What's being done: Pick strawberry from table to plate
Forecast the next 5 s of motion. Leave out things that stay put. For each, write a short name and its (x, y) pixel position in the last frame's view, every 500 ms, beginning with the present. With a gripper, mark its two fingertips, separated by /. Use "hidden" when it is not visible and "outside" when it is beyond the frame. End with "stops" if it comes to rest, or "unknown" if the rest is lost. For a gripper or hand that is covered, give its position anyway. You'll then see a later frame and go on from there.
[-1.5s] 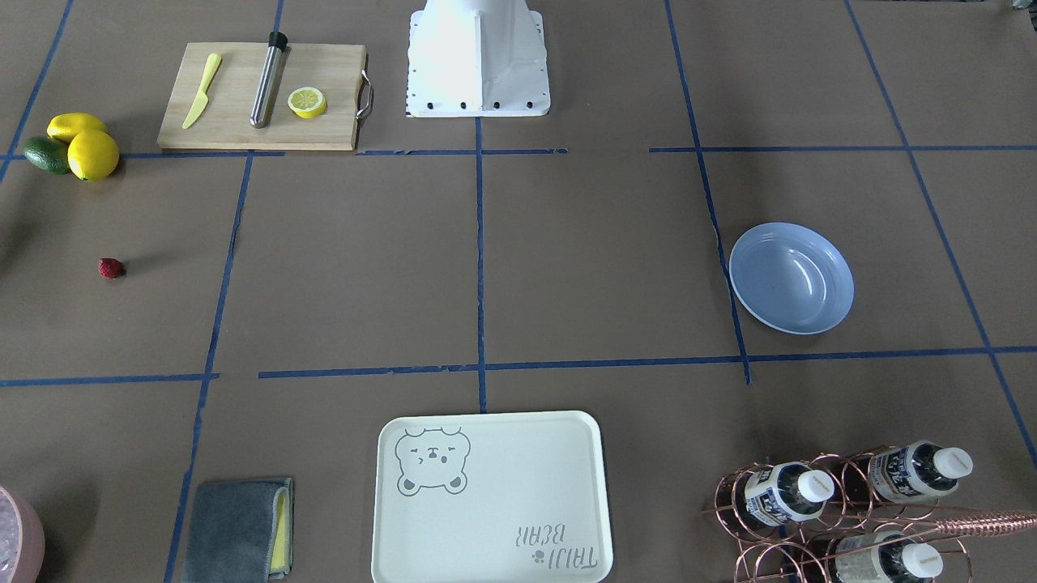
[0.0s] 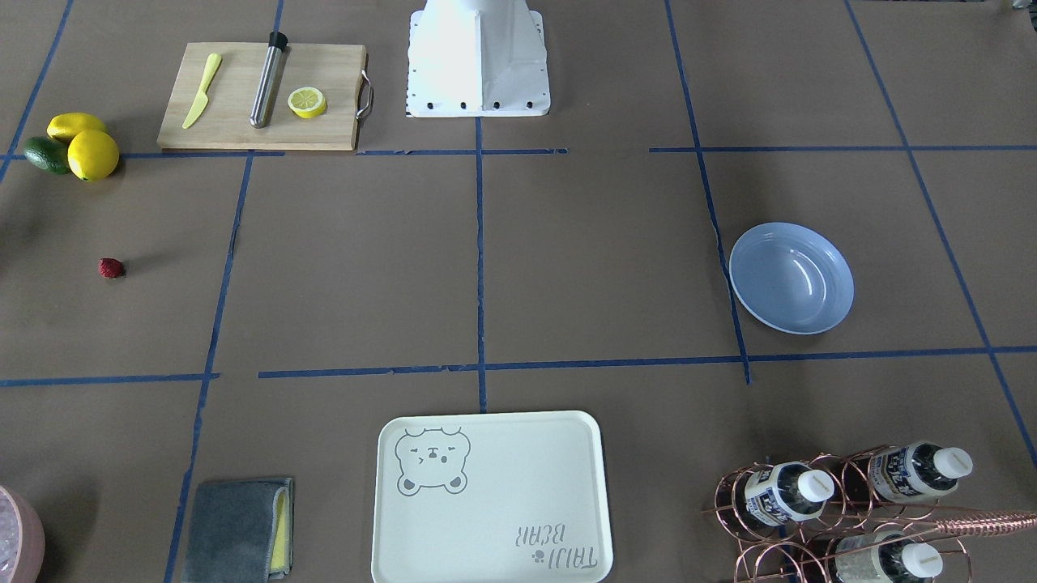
blue plate: (791, 279) (791, 279) (791, 279) (775, 273) (743, 263) (697, 254) (603, 252) (510, 250) (482, 250) stops
robot's left gripper: outside (988, 280)/(928, 250) (881, 288)/(844, 277) (837, 285)/(814, 280) (814, 278)/(812, 277) (751, 269)/(749, 268) (599, 275)/(597, 274) (542, 259)/(540, 259) (543, 259)/(540, 258) (574, 263)/(537, 251) (761, 293)/(700, 271)

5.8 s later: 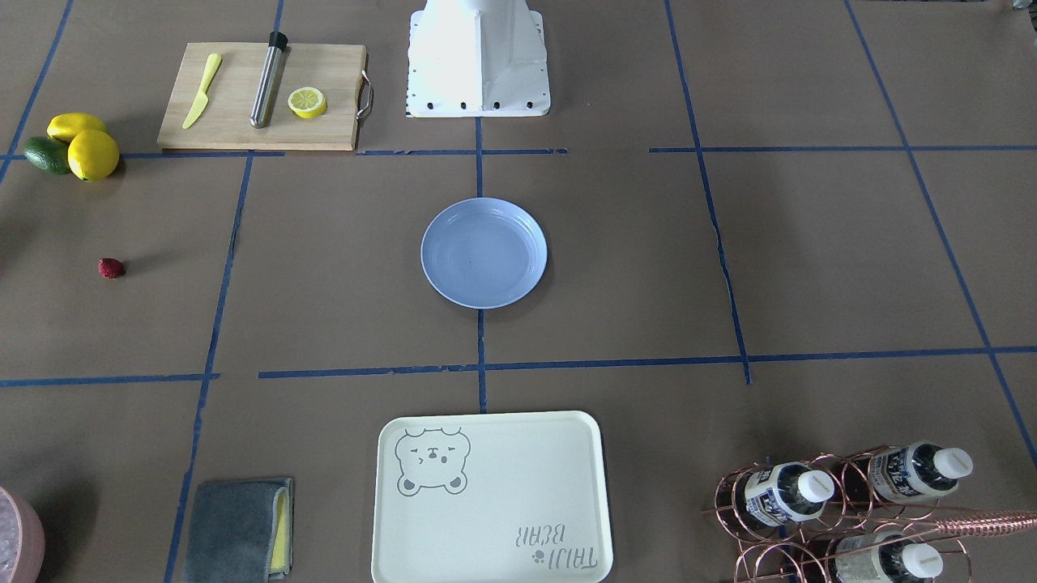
red strawberry: (110, 269) (110, 269) (110, 269) (110, 269) (110, 269) (110, 269) (235, 276) (388, 257) (448, 249) (465, 249) (482, 249)
robot's right gripper: outside (55, 224)/outside (107, 245)/(39, 263) (120, 266)/(57, 284) (132, 267)/(79, 284) (126, 275)/(105, 282) (232, 280)/(211, 286) (412, 263)/(391, 266) (492, 261)/(473, 262) stops

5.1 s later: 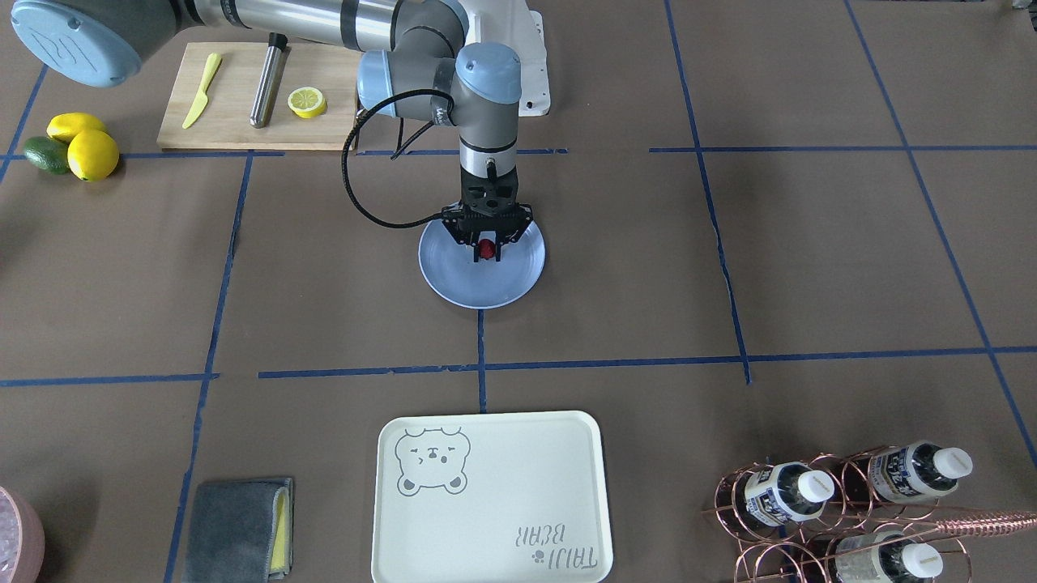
robot's right gripper: (495, 259)/(477, 260) (495, 261)/(476, 261) (493, 262)/(474, 262) (504, 258)/(452, 261) (375, 310)/(309, 324) (61, 344)/outside outside outside outside outside outside

